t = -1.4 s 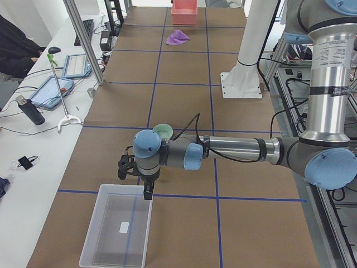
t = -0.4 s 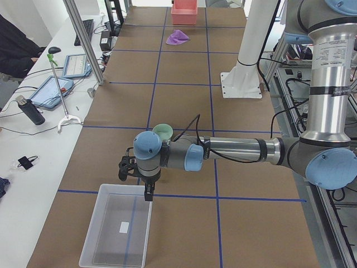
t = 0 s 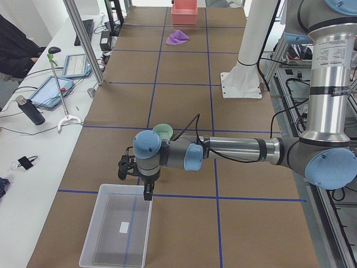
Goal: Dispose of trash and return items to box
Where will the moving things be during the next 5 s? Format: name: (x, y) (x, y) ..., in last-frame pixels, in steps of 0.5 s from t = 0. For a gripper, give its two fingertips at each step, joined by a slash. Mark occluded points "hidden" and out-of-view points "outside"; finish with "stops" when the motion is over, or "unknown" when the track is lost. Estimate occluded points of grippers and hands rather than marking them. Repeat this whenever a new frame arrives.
yellow cup: hidden hidden hidden (152, 162) (152, 162) (152, 162) (152, 162) (152, 162) (152, 162) (152, 160) (144, 163)
robot's left gripper: (149, 196)/(152, 175) (144, 191)/(148, 171) (143, 191)/(147, 171) (144, 193)/(148, 173) (144, 189)/(146, 169) (148, 174)/(146, 156) (150, 176)/(148, 159) (154, 175)/(152, 159) (154, 172)/(153, 162) (156, 165)/(156, 164) (148, 166)/(148, 165)

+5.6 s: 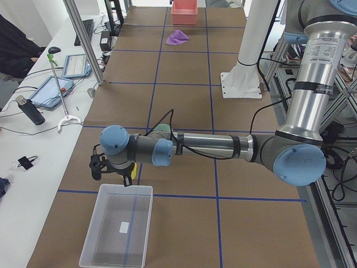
yellow cup: (128, 171) (123, 195) (127, 200) (131, 204) (133, 207) stops
robot's left gripper: (129, 178)/(129, 177) (123, 205)/(122, 204) (128, 206)/(127, 206) (133, 209)/(132, 209) (133, 215)/(132, 201) (121, 187)/(119, 168) (131, 143)/(126, 127) (137, 133)/(131, 119) (138, 132)/(132, 117) (142, 131)/(137, 117) (145, 130)/(141, 116)
robot's right gripper: (169, 5)/(170, 2) (169, 5)/(170, 2) (169, 5)/(170, 2) (169, 6)/(170, 2) (169, 6)/(170, 2) (169, 6)/(170, 2) (171, 13)/(171, 9) (175, 26)/(174, 21) (178, 36)/(176, 31) (175, 37)/(174, 35) (170, 30)/(170, 30)

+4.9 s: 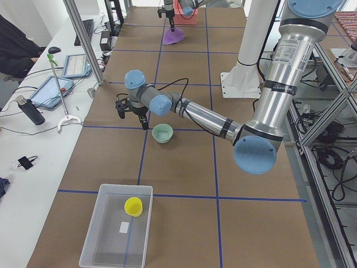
light green bowl: (162, 133) (162, 133) (162, 133) (162, 133) (162, 132) (161, 124) (154, 119) (142, 118) (131, 145) (120, 177) (110, 209)
purple cloth: (173, 36) (171, 28) (169, 18) (168, 10) (169, 6) (173, 3) (178, 2) (184, 5) (185, 7) (184, 9) (184, 12)
robot's left gripper: (144, 130)/(140, 116) (151, 139)/(147, 125) (161, 145)/(158, 132) (165, 148)/(162, 135) (165, 141)/(164, 137) (165, 132)/(165, 132) (158, 124)/(157, 124) (145, 125)/(145, 125) (129, 142)/(129, 141) (125, 188)/(125, 188) (122, 213)/(121, 213)
robot's right gripper: (171, 32)/(171, 32) (169, 24)/(169, 23) (167, 12)/(167, 12) (166, 4)/(166, 4) (168, 0)/(168, 0) outside outside outside outside outside outside

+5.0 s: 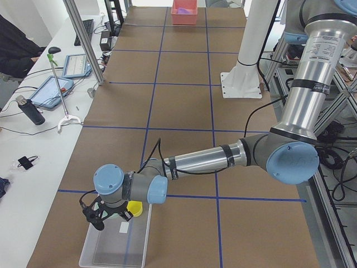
light green bowl: (110, 209) (114, 214) (117, 218) (117, 223) (116, 228) (117, 236) (118, 242) stops
robot's left gripper: (122, 213)/(121, 213) (114, 231)/(113, 230) (125, 226)/(125, 225) (128, 226)/(128, 226) (126, 234)/(126, 233) (125, 240)/(124, 239) (127, 250)/(119, 239) (121, 228)/(110, 210) (120, 193)/(112, 175) (130, 183)/(128, 163) (134, 185)/(137, 165)

